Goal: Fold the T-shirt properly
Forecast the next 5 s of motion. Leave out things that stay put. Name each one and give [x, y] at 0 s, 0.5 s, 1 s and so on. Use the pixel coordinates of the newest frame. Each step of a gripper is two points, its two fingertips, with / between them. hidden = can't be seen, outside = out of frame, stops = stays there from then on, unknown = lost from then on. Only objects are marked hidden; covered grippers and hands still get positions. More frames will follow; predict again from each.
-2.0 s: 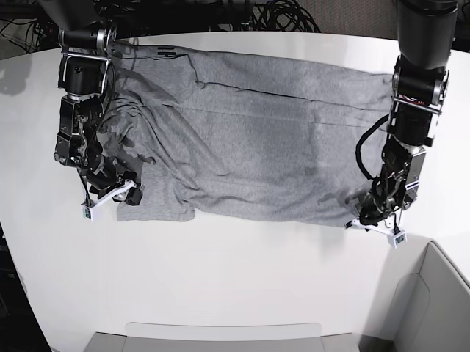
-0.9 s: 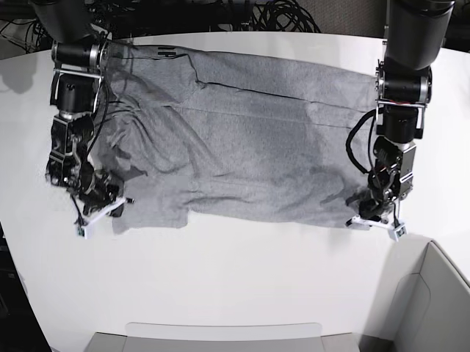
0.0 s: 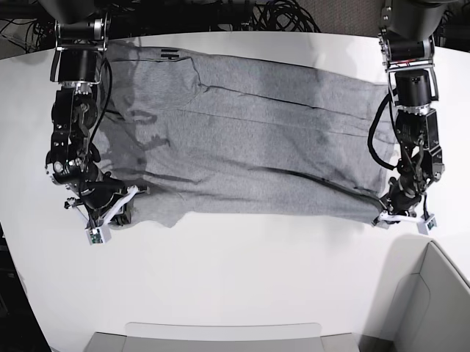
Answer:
grey T-shirt with black lettering: [238, 136] [236, 129] [238, 122] [236, 114] [234, 108] [232, 105] [231, 104] [231, 104] [230, 105] [228, 106] [240, 109]
robot's left gripper: [379, 223]/[378, 224] [381, 211]/[380, 211] [385, 200]/[384, 201] [388, 174]/[387, 175] [387, 157]/[386, 157] [395, 141]/[393, 141] [398, 127]/[390, 129] [400, 128]/[389, 131] [391, 119]/[381, 120] [371, 124]/[369, 123] [421, 141]/[420, 141]
robot's right gripper: [124, 220]/[123, 220] [104, 198]/[103, 198] [107, 171]/[106, 172] [94, 147]/[93, 148] [93, 123]/[92, 123] [89, 103]/[88, 103] [92, 99]/[84, 100] [101, 105]/[89, 106] [99, 112]/[88, 113] stops

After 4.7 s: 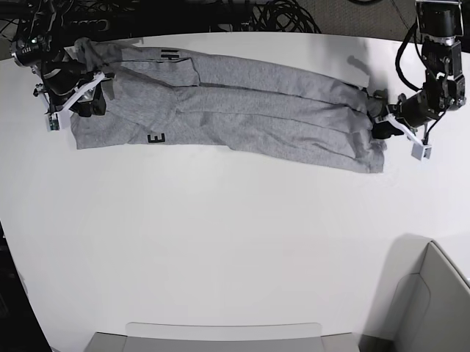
grey T-shirt with black lettering: [228, 106] [248, 111] [262, 115] [251, 113] [240, 112] [231, 111] stops
robot's left gripper: [377, 125]/[375, 125] [415, 140]/[413, 140] [420, 148]/[418, 147] [389, 137]/[387, 137] [327, 119]/[325, 118] [295, 116]/[293, 116] [282, 114]/[280, 114] [267, 106]/[256, 103] [296, 118]/[287, 117] [294, 116]/[285, 115] [294, 113]/[284, 112]
robot's right gripper: [99, 113]/[88, 114] [99, 121]/[87, 121] [99, 118]/[88, 119] [103, 126]/[92, 127] [103, 126]/[92, 127] [103, 126]/[92, 127] [103, 126]/[92, 127] [105, 131]/[94, 132] [121, 129]/[108, 129] [135, 102]/[125, 97] [133, 103]/[123, 100]

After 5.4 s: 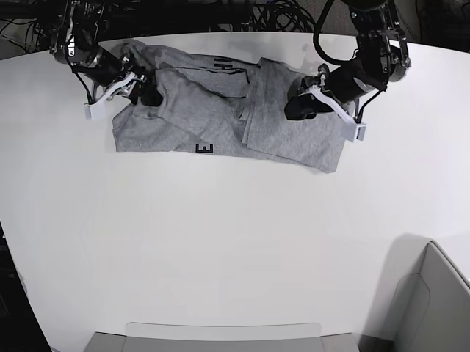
grey T-shirt with black lettering: [231, 110] [226, 117] [186, 135] [206, 141] [219, 140] [237, 138] [238, 137] [239, 136] stops
robot's left gripper: [294, 113]/[285, 112] [295, 113]/[286, 112] [297, 112]/[287, 111] [334, 107]/[324, 107] [355, 108]/[346, 109] [355, 106]/[346, 107] [353, 98]/[345, 100] [354, 104]/[346, 106] [353, 133]/[349, 134] [301, 142]/[300, 142] [284, 140]/[283, 140]
robot's right gripper: [154, 103]/[144, 102] [152, 119]/[149, 119] [98, 156]/[95, 157] [174, 167]/[171, 169] [234, 164]/[231, 167] [250, 150]/[249, 153] [260, 134]/[251, 147] [272, 132]/[260, 145] [202, 195]/[201, 195] [174, 164]/[174, 164] [176, 144]/[176, 144]

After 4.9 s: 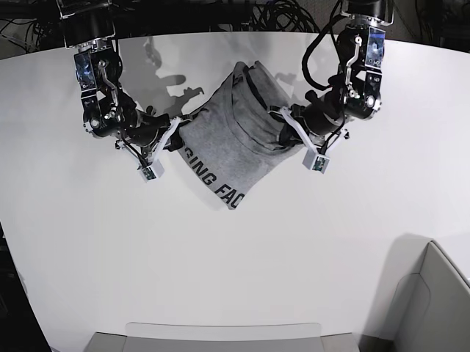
grey T-shirt with black lettering: [240, 136] [251, 136] [252, 137] [259, 146] [278, 160] [301, 172] [333, 177] [365, 181] [378, 183] stops
robot's left gripper: [279, 135]/[278, 135] [300, 176]/[299, 176] [283, 122]/[283, 122] [272, 102]/[271, 102] [334, 187]/[333, 187] [279, 153]/[278, 153] [309, 150]/[309, 150] [367, 151]/[366, 151] [418, 216]/[418, 216] [400, 123]/[399, 123] [427, 76]/[427, 76]
robot's right gripper: [176, 147]/[175, 147] [191, 130]/[191, 130] [161, 189]/[160, 189] [192, 173]/[191, 173] [241, 119]/[240, 119] [136, 183]/[136, 183] [138, 175]/[137, 175] [138, 167]/[138, 167] [147, 180]/[147, 180] [177, 73]/[177, 73] [145, 14]/[145, 14]

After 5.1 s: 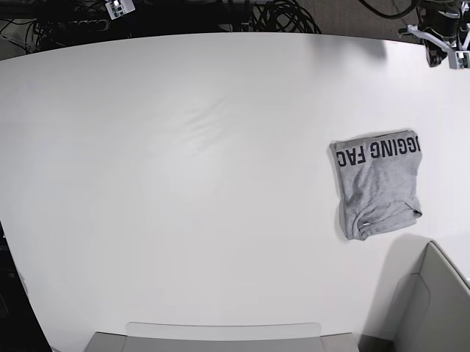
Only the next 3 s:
robot's left gripper: [426, 63]/[426, 63] [393, 17]/[393, 17] outside outside outside outside outside
robot's right gripper: [147, 6]/[147, 6] outside outside [90, 0]/[90, 0] [91, 9]/[86, 13] [98, 4]/[94, 9] outside

